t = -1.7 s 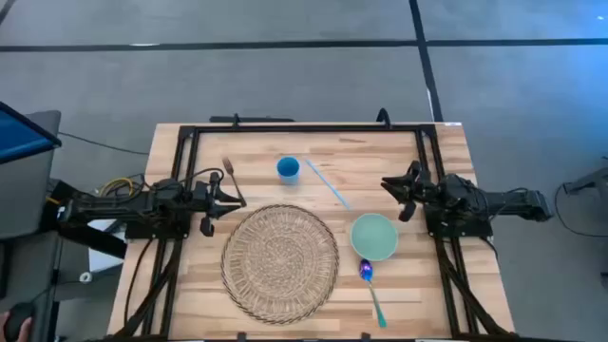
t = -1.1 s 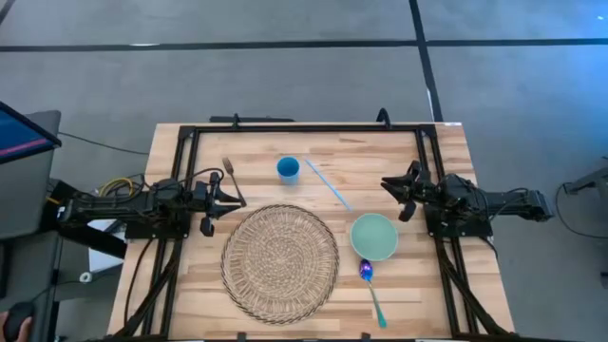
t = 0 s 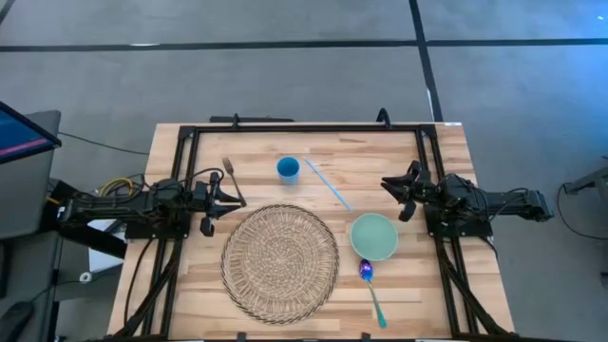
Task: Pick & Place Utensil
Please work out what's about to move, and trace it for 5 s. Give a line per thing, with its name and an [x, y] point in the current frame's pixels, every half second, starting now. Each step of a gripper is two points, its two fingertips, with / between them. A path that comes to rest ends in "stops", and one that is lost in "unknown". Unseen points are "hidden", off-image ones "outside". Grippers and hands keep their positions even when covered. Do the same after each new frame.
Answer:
robot's left gripper: [242, 202]/[241, 207] [242, 202]/[241, 207] [242, 202]/[241, 207] [242, 202]/[241, 207] [241, 201]/[241, 206] [241, 199]/[240, 204] [251, 185]/[251, 190] [276, 188]/[276, 193] stops
robot's right gripper: [381, 182]/[382, 178] [381, 182]/[382, 178] [381, 182]/[382, 178] [381, 182]/[382, 178] [381, 182]/[382, 178] [385, 175]/[386, 171] [379, 178]/[380, 172] [359, 205]/[359, 195] [354, 248]/[356, 239] [357, 256]/[360, 248] [357, 251]/[358, 248]

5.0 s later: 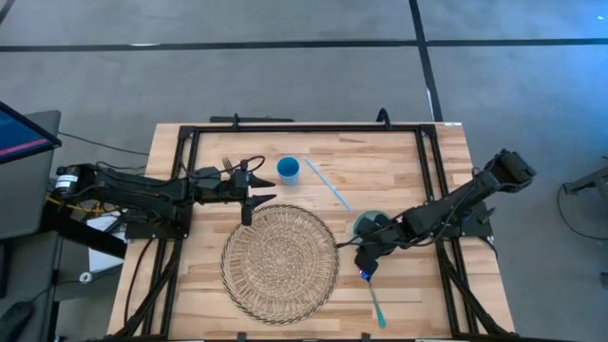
green bowl: [373, 234] [336, 234] [303, 243] [288, 278] stops
robot's right gripper: [357, 251]/[358, 248] [337, 249]/[337, 249] [304, 272]/[304, 272] [298, 302]/[298, 301] [300, 304]/[298, 299] [305, 294]/[302, 288] [324, 258]/[323, 254] [337, 249]/[337, 245] [353, 262]/[354, 258] [380, 273]/[381, 271] [376, 301]/[376, 300]

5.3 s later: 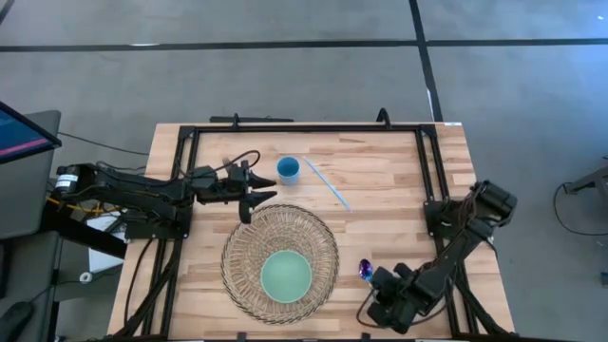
iridescent spoon: [372, 290] [371, 291] [371, 291] [370, 292] [369, 294] [367, 294] [367, 295] [361, 296] [343, 293] [317, 285] [305, 288]
robot's right gripper: [376, 297]/[378, 294] [371, 296]/[373, 293] [371, 295]/[373, 292] [372, 295]/[373, 295] [368, 297]/[369, 294] [367, 297]/[371, 292] [366, 300]/[371, 293] [369, 299]/[370, 298] [350, 303]/[350, 302] [316, 287]/[317, 286] [305, 295]/[305, 295]

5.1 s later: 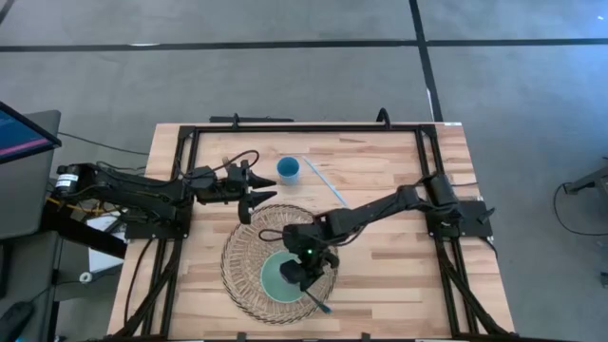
robot's left gripper: [277, 183]/[277, 192] [277, 183]/[277, 192] [277, 183]/[277, 192] [277, 183]/[277, 192] [278, 184]/[279, 192] [261, 166]/[267, 171] [238, 169]/[244, 171] [236, 180]/[244, 183] [235, 180]/[243, 182] [232, 179]/[240, 181] [226, 182]/[233, 182]
robot's right gripper: [304, 292]/[304, 291] [300, 283]/[302, 283] [298, 281]/[301, 280] [295, 276]/[297, 275] [316, 235]/[317, 231] [348, 229]/[347, 224] [345, 230]/[344, 225] [343, 227]/[343, 223] stops

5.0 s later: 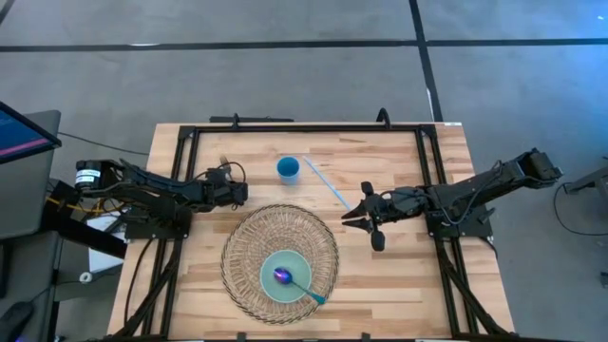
dark metal fork: [232, 180] [235, 180] [236, 181] [238, 182] [245, 185] [244, 185] [244, 188] [243, 189] [257, 192] [272, 208] [283, 240]
blue plastic cup: [288, 170] [288, 170] [288, 170] [288, 170] [288, 170] [288, 170] [288, 170] [288, 170] [309, 179] [333, 192] [335, 192]
light blue straw: [328, 184] [328, 184] [328, 184] [328, 184] [328, 184] [328, 184] [328, 184] [328, 184] [337, 182] [352, 177] [353, 177]
robot's left gripper: [226, 182]/[233, 182] [231, 181]/[239, 182] [233, 180]/[241, 181] [239, 183]/[242, 184] [245, 188]/[245, 188] [242, 190]/[245, 191] [240, 193]/[242, 194] [242, 192]/[242, 192] [262, 194]/[262, 194] [274, 207]/[274, 207] [278, 243]/[278, 243]

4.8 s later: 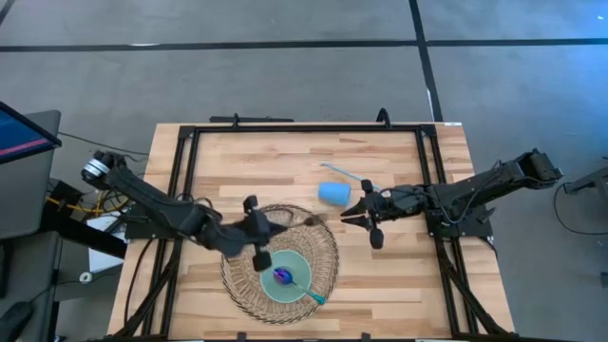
dark metal fork: [289, 226] [275, 261] [274, 269] stops
blue plastic cup: [334, 193] [335, 190] [336, 184] [338, 173] [341, 170] stops
robot's left gripper: [286, 228]/[286, 229] [252, 274]/[252, 275] [262, 265]/[262, 266] [264, 262]/[265, 264] [267, 260]/[268, 265] [277, 230]/[279, 235] [276, 205]/[278, 209] [255, 191]/[257, 195] [253, 197]/[254, 198] stops
robot's right gripper: [341, 220]/[341, 216] [341, 220]/[341, 216] [340, 214]/[340, 210] [340, 213]/[340, 209] [340, 213]/[340, 209] [340, 199]/[341, 196] [353, 181]/[355, 180] [352, 180]/[354, 178] [344, 183]/[346, 182] [340, 184]/[343, 183] [347, 174]/[350, 173]

